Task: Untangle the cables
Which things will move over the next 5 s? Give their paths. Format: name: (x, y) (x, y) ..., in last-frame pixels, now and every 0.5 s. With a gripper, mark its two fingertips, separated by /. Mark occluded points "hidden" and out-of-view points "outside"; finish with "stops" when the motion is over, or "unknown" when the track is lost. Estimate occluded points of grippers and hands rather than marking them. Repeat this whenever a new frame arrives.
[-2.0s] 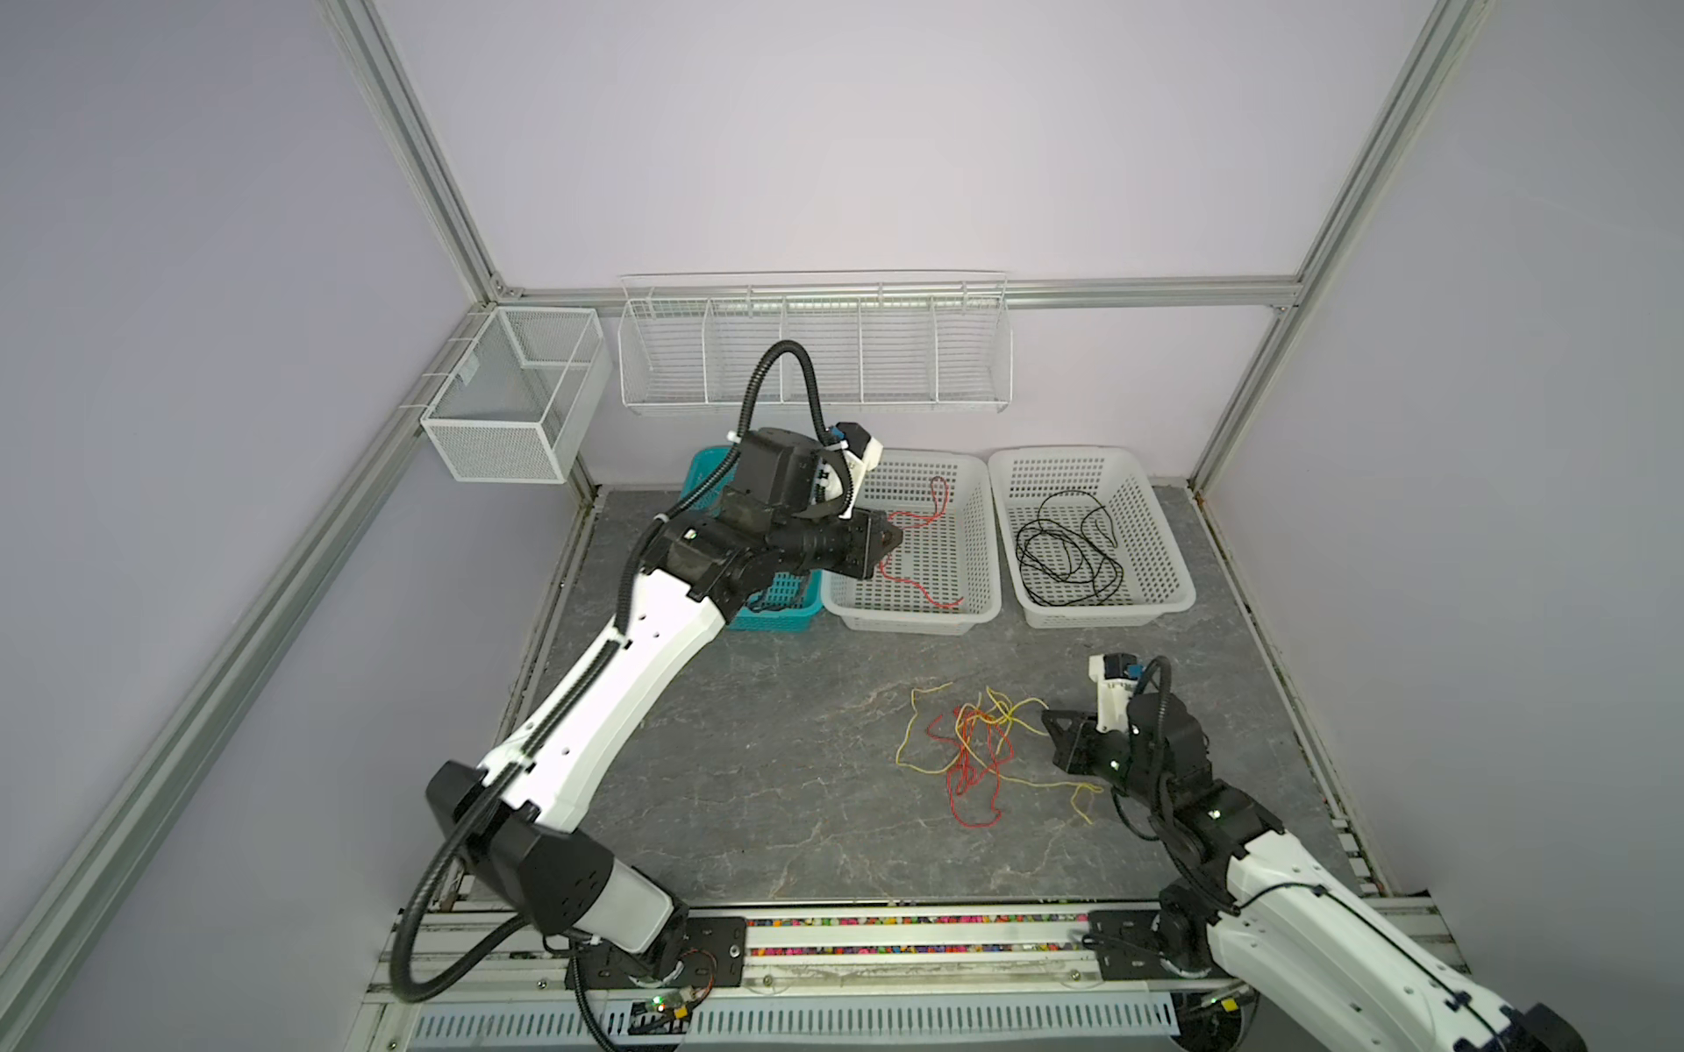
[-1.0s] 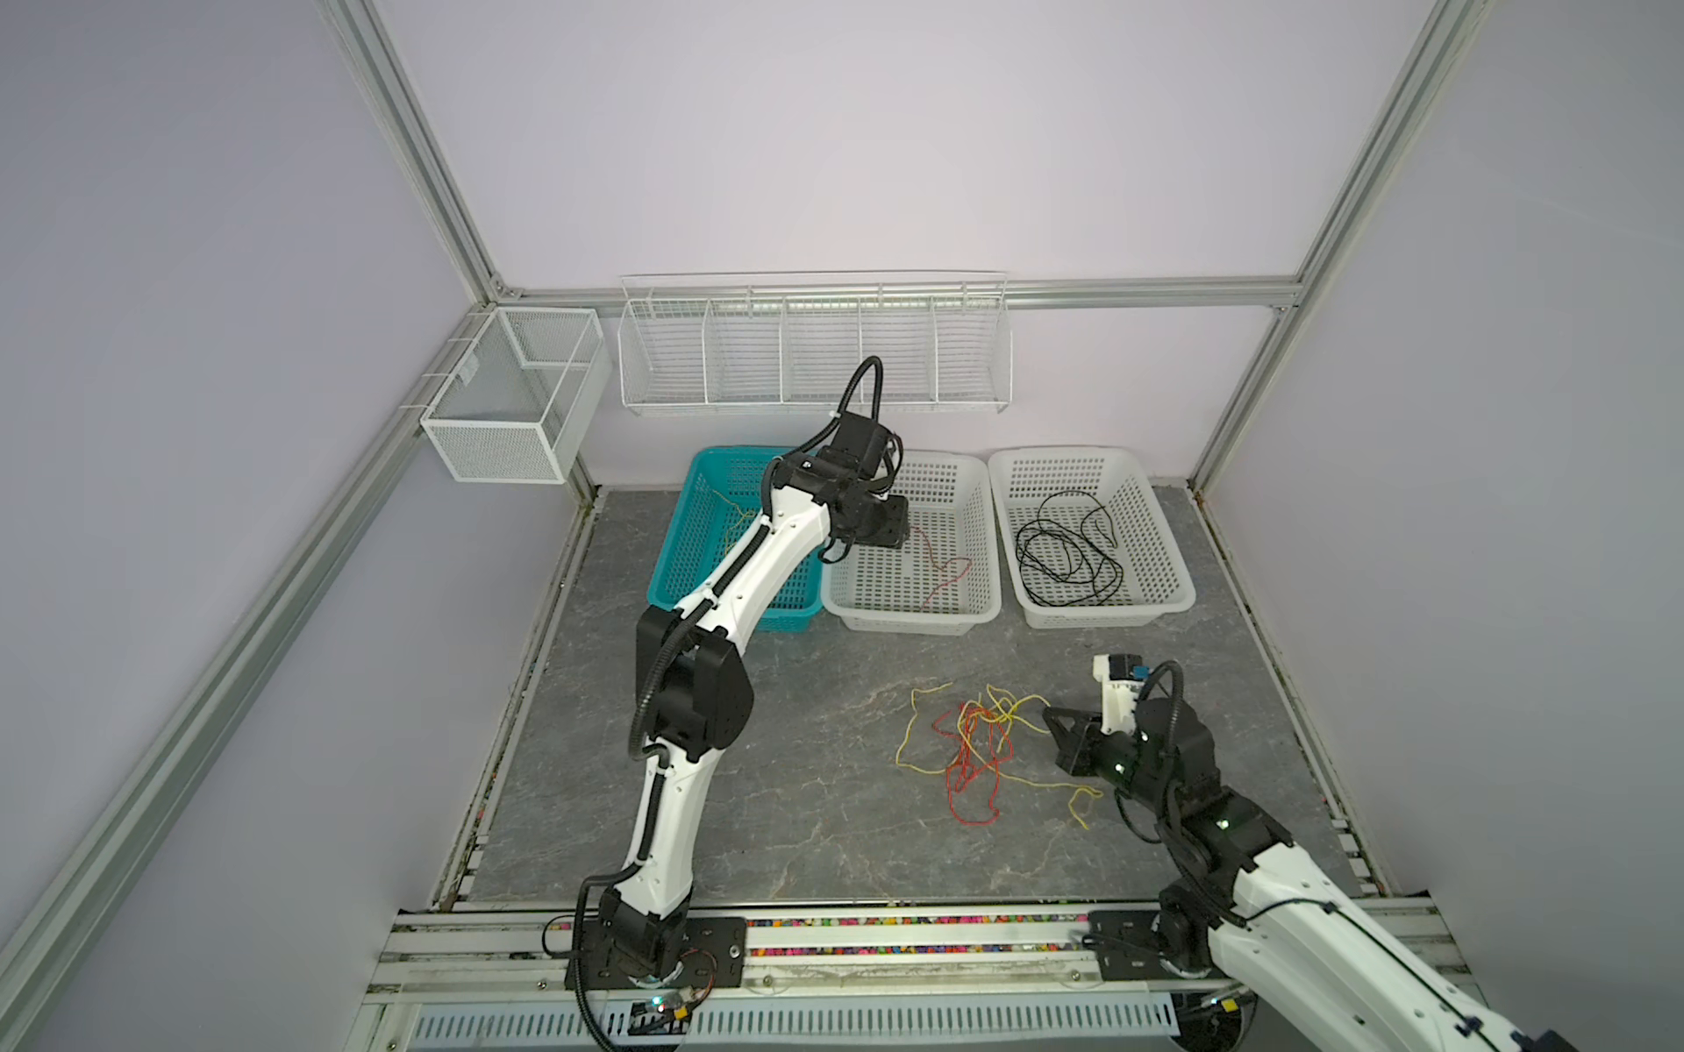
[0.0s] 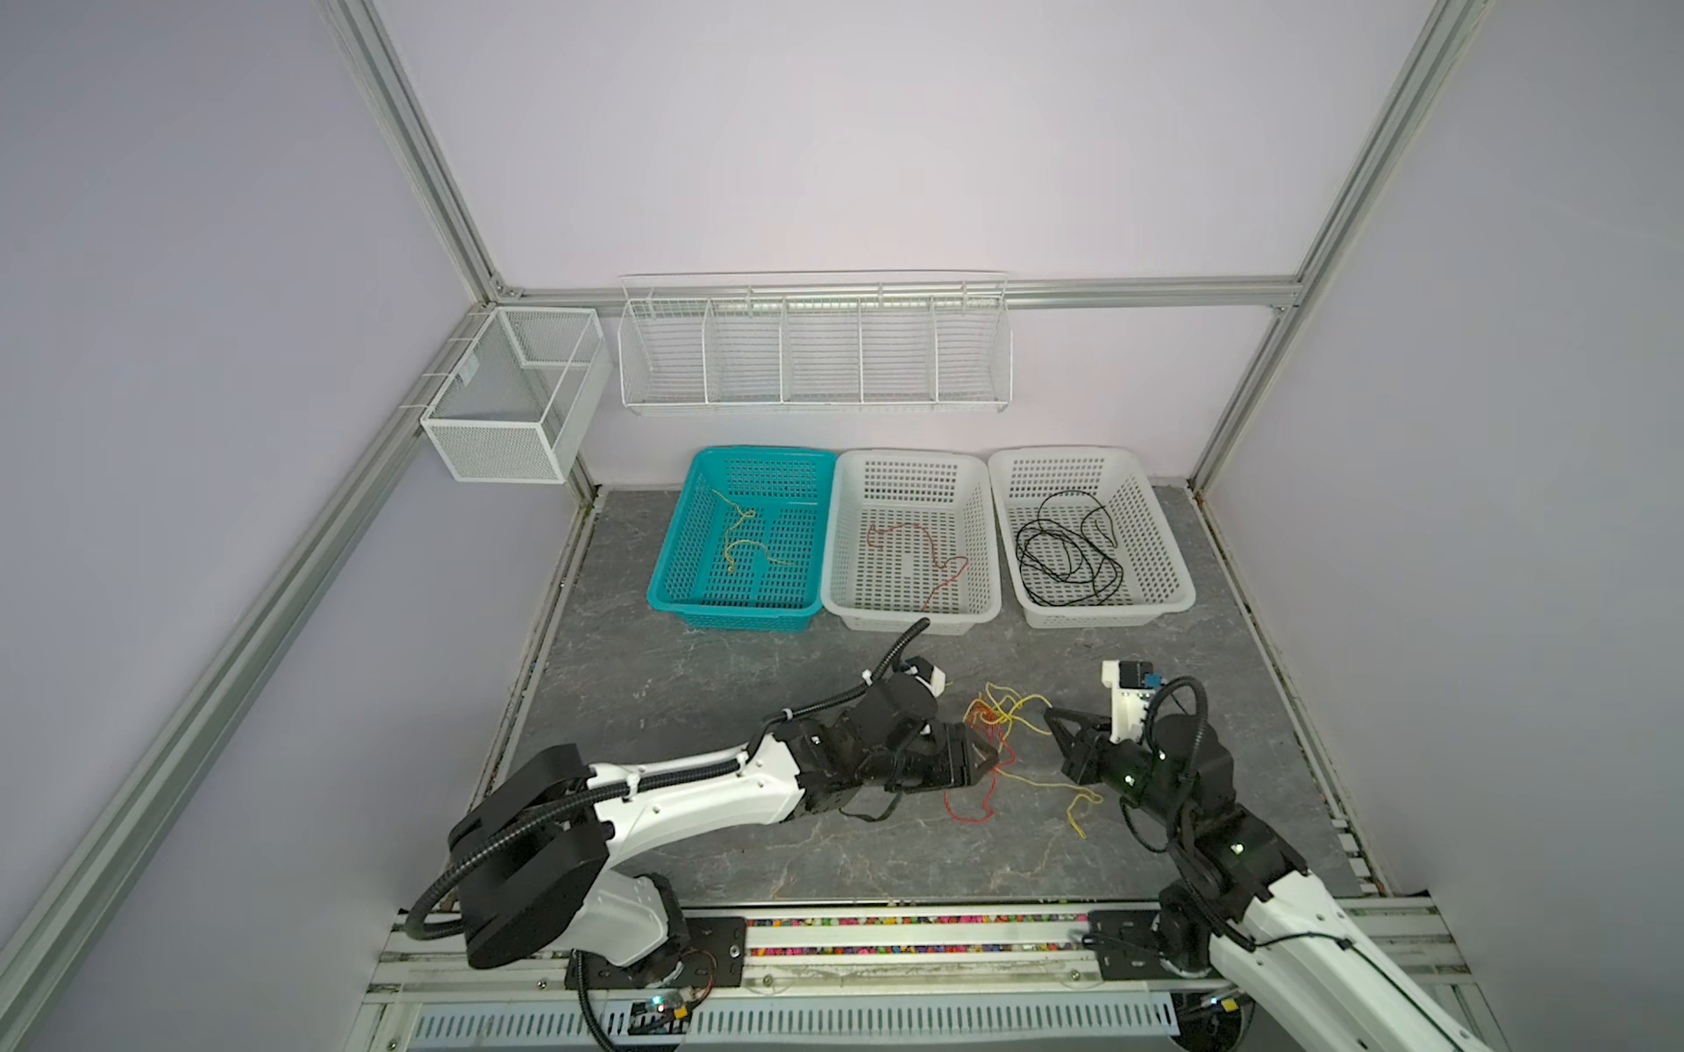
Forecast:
yellow cable: (1016, 710) (1016, 710) (1016, 710) (1016, 710) (1019, 712) (1026, 718) (1005, 713) (963, 736) (950, 742) (937, 729) (903, 717)
red cable: (979, 734) hidden hidden hidden hidden (1002, 729) (979, 729) (931, 729) (927, 727) (929, 717) (904, 697)
yellow cable: (1029, 768) (1029, 768) (1029, 768) (1027, 763) (1020, 746) (1005, 718) (992, 713) (947, 731) (938, 734) (933, 723) (913, 714)
red cable: (976, 771) (976, 771) (976, 767) (976, 763) (980, 756) (989, 744) (976, 757) (939, 752) (935, 754) (936, 737) (912, 717)
left gripper: (992, 736)/(995, 763) (1024, 744)/(1029, 771) (1018, 744)/(1022, 763) (1010, 744)/(1013, 757) (992, 738)/(994, 748) (952, 721)/(952, 731) (926, 747)/(926, 757) (937, 739)/(937, 771) (941, 752)/(941, 765) (922, 752)/(922, 761) (893, 727)/(893, 735)
right gripper: (1045, 710)/(1045, 718) (1045, 710)/(1045, 718) (1045, 707)/(1045, 715) (1045, 709)/(1045, 717) (1052, 715)/(1052, 723) (1071, 729)/(1071, 736) (1037, 710)/(1037, 718) (992, 726)/(992, 734) (976, 737)/(976, 745) (974, 739)/(974, 747) (985, 728)/(970, 757)

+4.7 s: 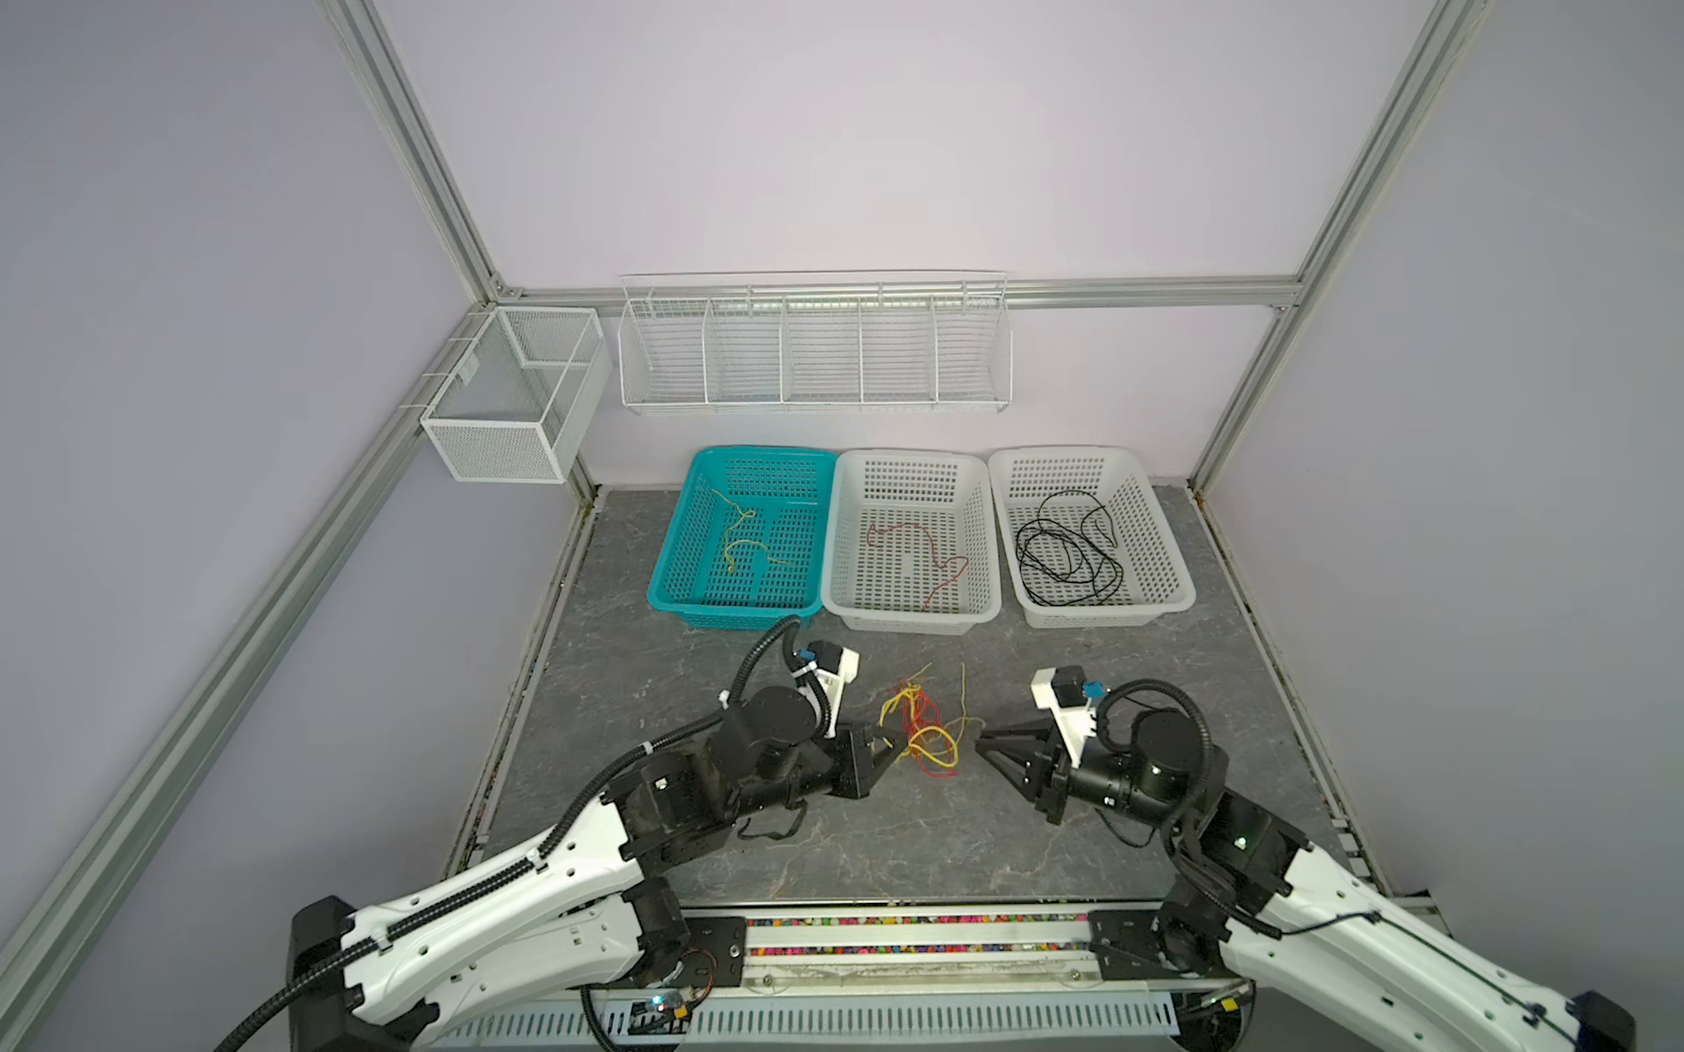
yellow cable: (916, 729) (895, 710) (902, 715) (830, 712) (760, 716) (710, 730) (727, 739) (793, 738) (834, 746) (850, 753) (808, 746)
red cable: (918, 710) (895, 689) (900, 689) (943, 699) (975, 708) (989, 712) (959, 731) (887, 747) (881, 733) (888, 727) (907, 691)
yellow cable: (921, 721) (908, 710) (905, 710) (884, 697) (873, 692) (879, 697) (866, 715) (851, 741) (864, 750) (872, 754) (892, 762)
red cable: (926, 731) (902, 707) (902, 705) (855, 715) (818, 714) (802, 706) (796, 730) (831, 762) (874, 780) (886, 790) (881, 823)
left gripper: (902, 736)/(902, 744) (887, 721)/(887, 729) (892, 726)/(892, 734) (808, 721)/(808, 729) (736, 723)/(736, 731) (695, 733)/(695, 741) (713, 740)/(713, 748) (776, 741)/(776, 749) (815, 749)/(815, 757) (833, 756)/(833, 764) (792, 756)/(792, 764)
right gripper: (979, 731)/(976, 750) (989, 726)/(966, 763) (931, 689)/(924, 729) (964, 682)/(961, 702) (992, 686)/(992, 694) (1011, 697)/(1011, 705) (992, 706)/(991, 715) (965, 695)/(948, 717) (927, 680)/(905, 714) (894, 680)/(888, 710) (926, 670)/(926, 686)

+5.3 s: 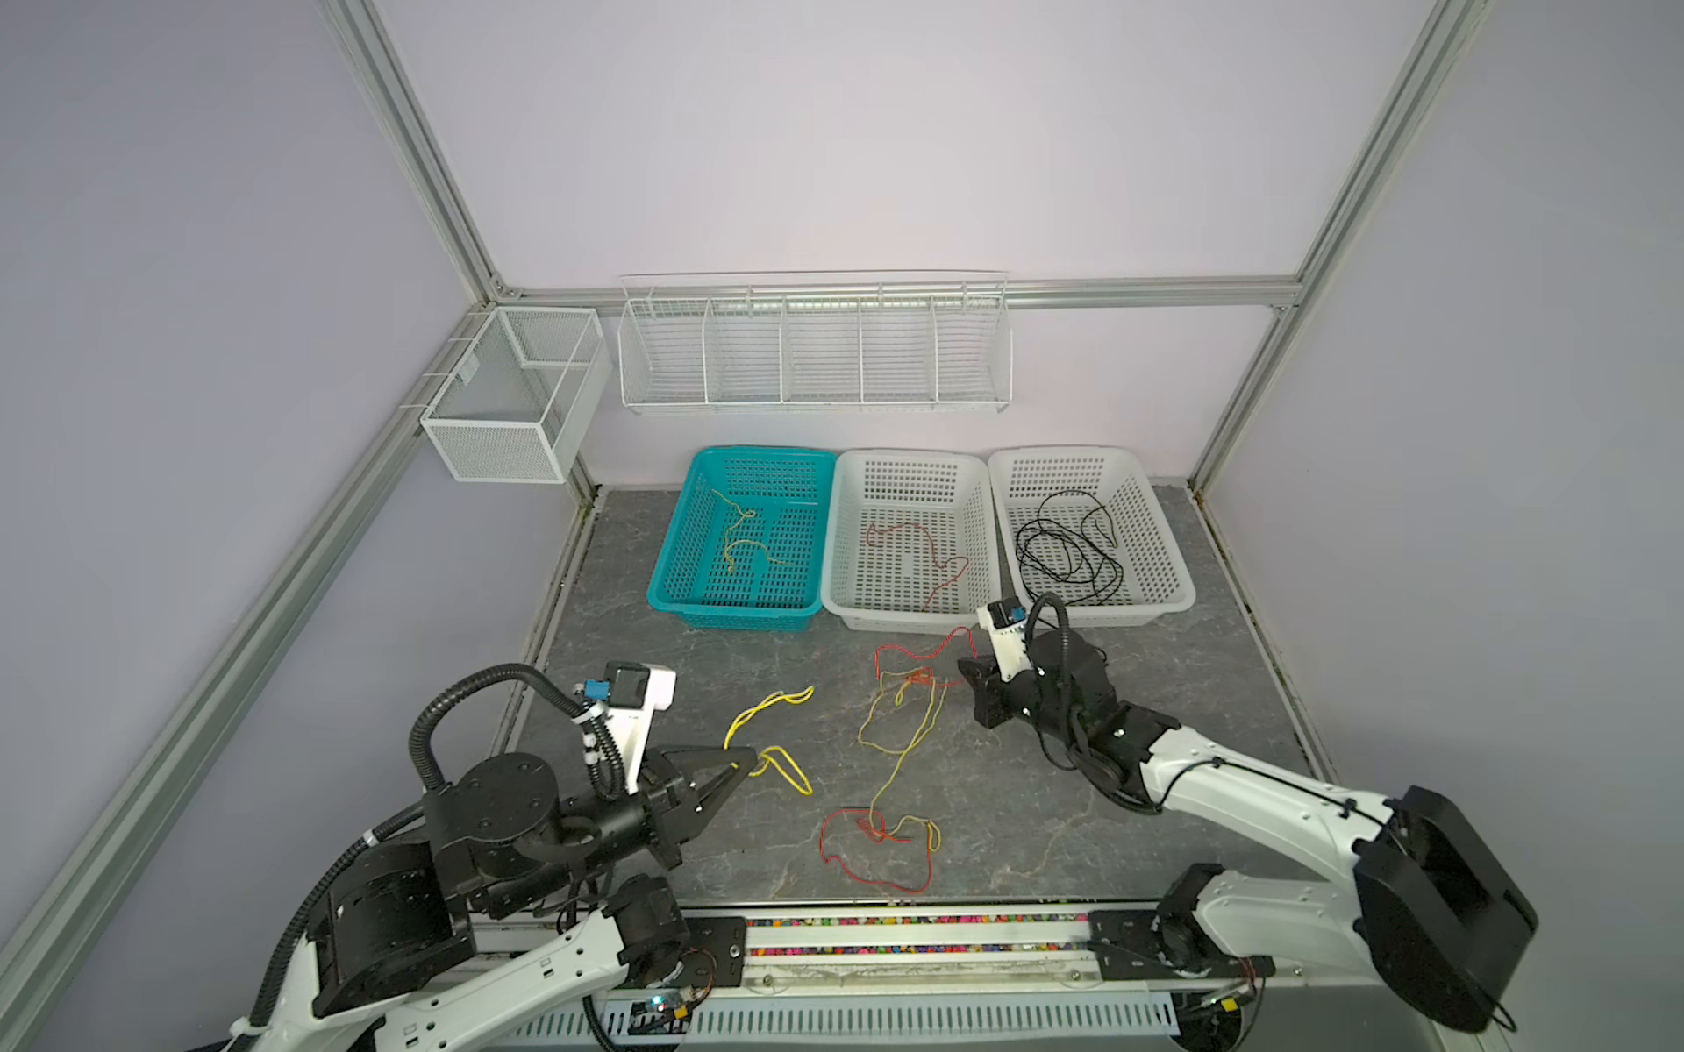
yellow cable: (771, 739) (779, 696) (774, 630) (760, 582) stops
yellow cable: (908, 768) (911, 766) (913, 765) (913, 765) (913, 765) (913, 765) (913, 765) (918, 765) (924, 764) (930, 763) (902, 724)
red cable: (876, 849) (873, 846) (871, 844) (871, 844) (871, 844) (871, 844) (871, 844) (874, 844) (877, 843) (881, 842) (879, 815)
left gripper: (755, 755)/(755, 763) (769, 709)/(769, 717) (769, 640)/(769, 648) (764, 589)/(765, 601) (774, 580)/(777, 599) (795, 596)/(800, 618) (863, 711)/(866, 726) (887, 739)/(889, 750) (900, 745)/(901, 755) (913, 751)/(913, 759) (876, 720)/(876, 727)

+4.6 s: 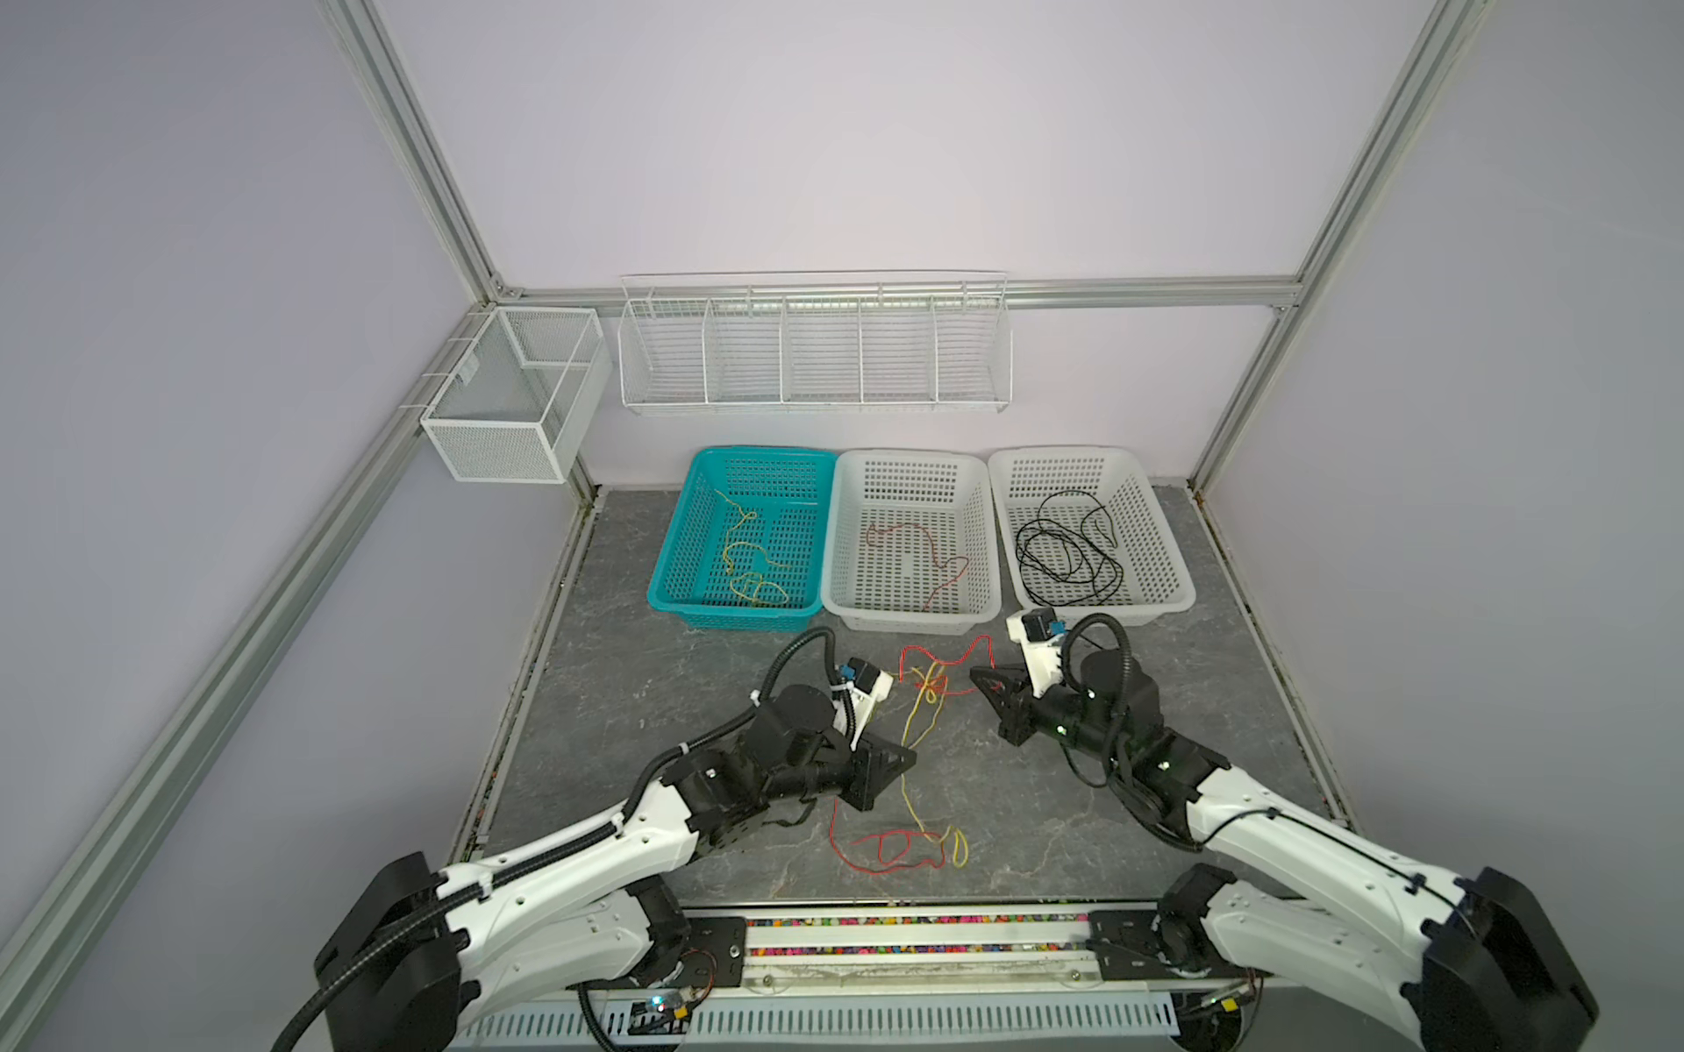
red cable: (947, 668) (945, 661) (947, 657) (921, 558) (909, 558) stops
yellow cable: (931, 763) (893, 721) (850, 707) (805, 673) (792, 669) (803, 646) (813, 628) (811, 624) (813, 627) (823, 633) (834, 639)
red cable: (881, 842) (872, 815) (837, 813) (795, 763) (791, 763) (814, 740) (833, 722) (835, 721) (849, 715) (896, 685) (944, 655)
left gripper: (916, 752)/(916, 760) (868, 718)/(868, 726) (826, 710)/(826, 718) (784, 684)/(787, 689) (773, 682)/(775, 687) (785, 655)/(787, 660) (791, 636)/(794, 641) (790, 635)/(793, 640) (796, 637)/(798, 642) stops
right gripper: (968, 671)/(968, 679) (973, 665)/(973, 673) (979, 665)/(979, 673) (947, 565)/(947, 573) (931, 552)/(930, 569) (929, 636)/(914, 666) (905, 711)/(883, 745) (870, 714)/(855, 738) (857, 697)/(849, 707) (917, 671)/(911, 680) (978, 644)/(974, 653)

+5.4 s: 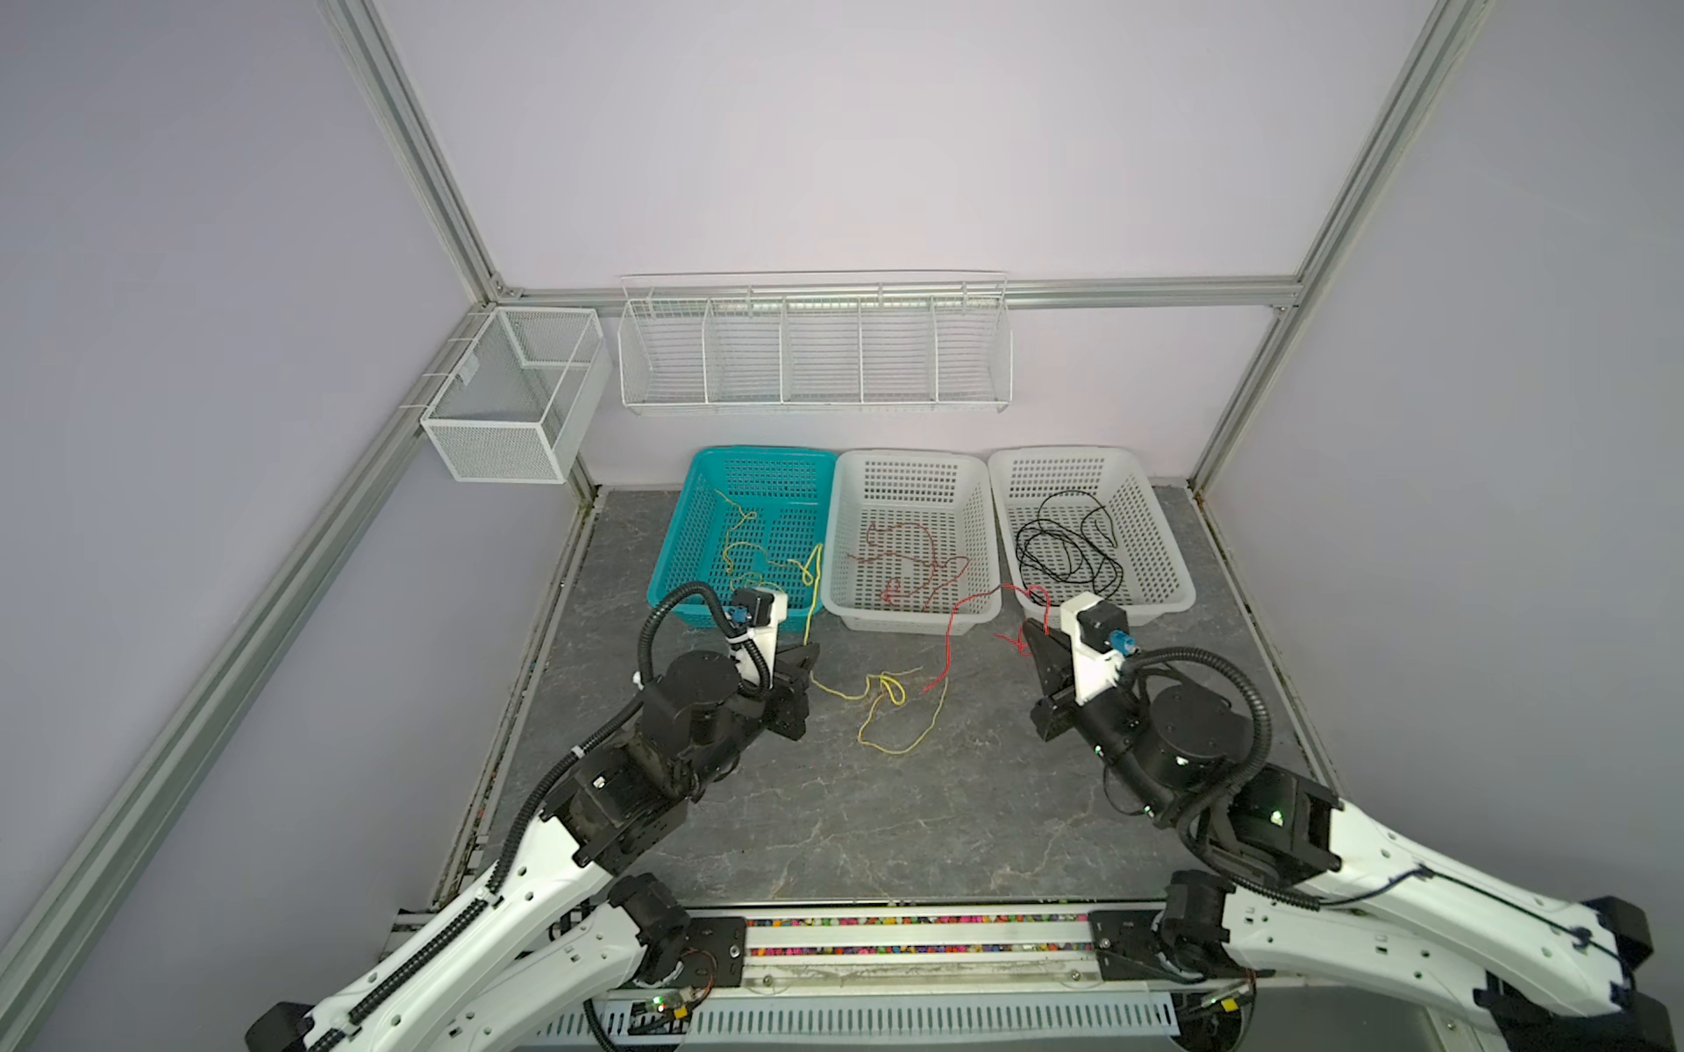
yellow cable: (842, 644) (839, 644) (825, 632) (824, 631) (824, 631) (824, 631) (824, 631) (822, 631) (820, 633) (813, 632) (789, 598)
red cable: (981, 631) (994, 584) (933, 571) (915, 570) stops
left gripper: (813, 644)/(816, 650) (811, 644)/(813, 650) (798, 637)/(801, 642) (797, 636)/(800, 642) (797, 636)/(800, 642) (798, 637)/(801, 643) (800, 639)/(803, 644) (799, 638)/(801, 643) (797, 639)/(800, 644) (792, 639)/(797, 644) (768, 595)/(773, 601)
right gripper: (1026, 623)/(1024, 631) (1034, 586)/(1031, 594) (970, 554)/(968, 562) (944, 544)/(943, 552) (937, 544)/(937, 554) (939, 533)/(937, 547) (942, 513)/(937, 531) (1031, 579)/(1018, 589) (1114, 666)/(1092, 667) (1125, 711)/(1101, 709) (1121, 713)/(1098, 713)

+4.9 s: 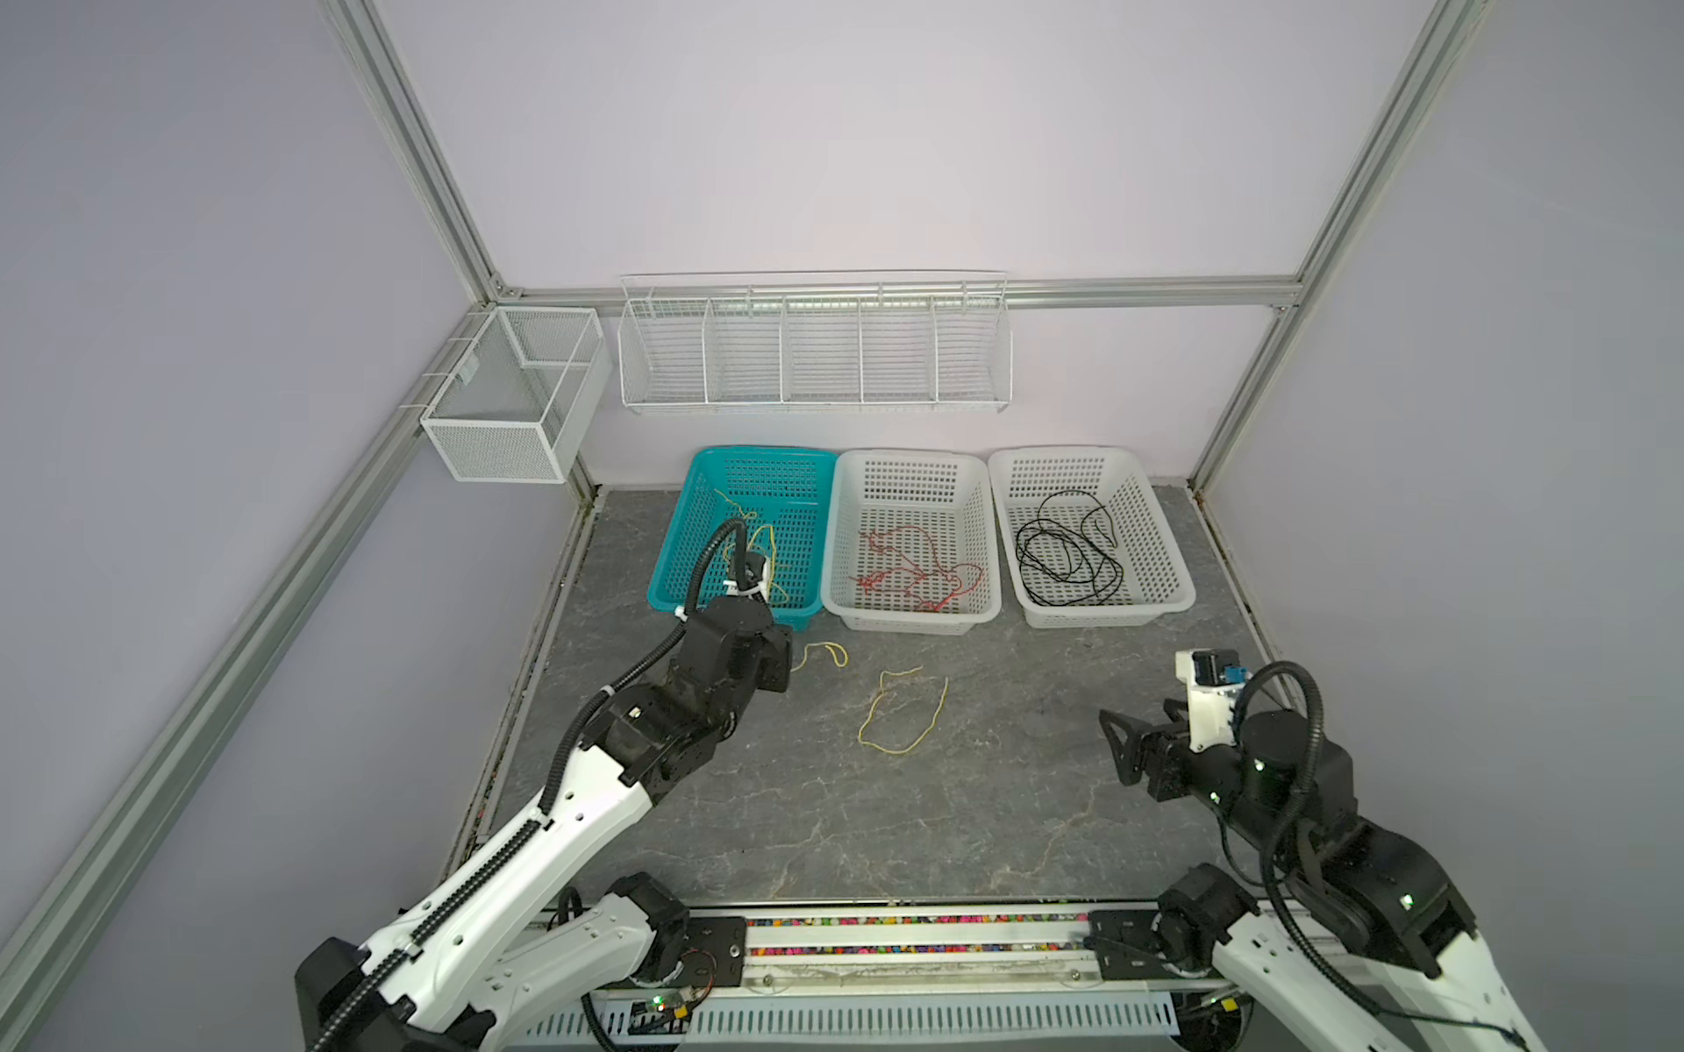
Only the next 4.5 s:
yellow cable: (792, 605) (776, 571) (768, 568) stops
left gripper: (771, 608)/(776, 613) (755, 547)/(760, 552) (760, 534)/(768, 537) (765, 552)/(775, 561) (770, 570)/(781, 585) (785, 607)/(797, 629) (845, 721)/(850, 750) (850, 728)/(856, 753) (862, 726)/(865, 748) (874, 718)/(874, 739)

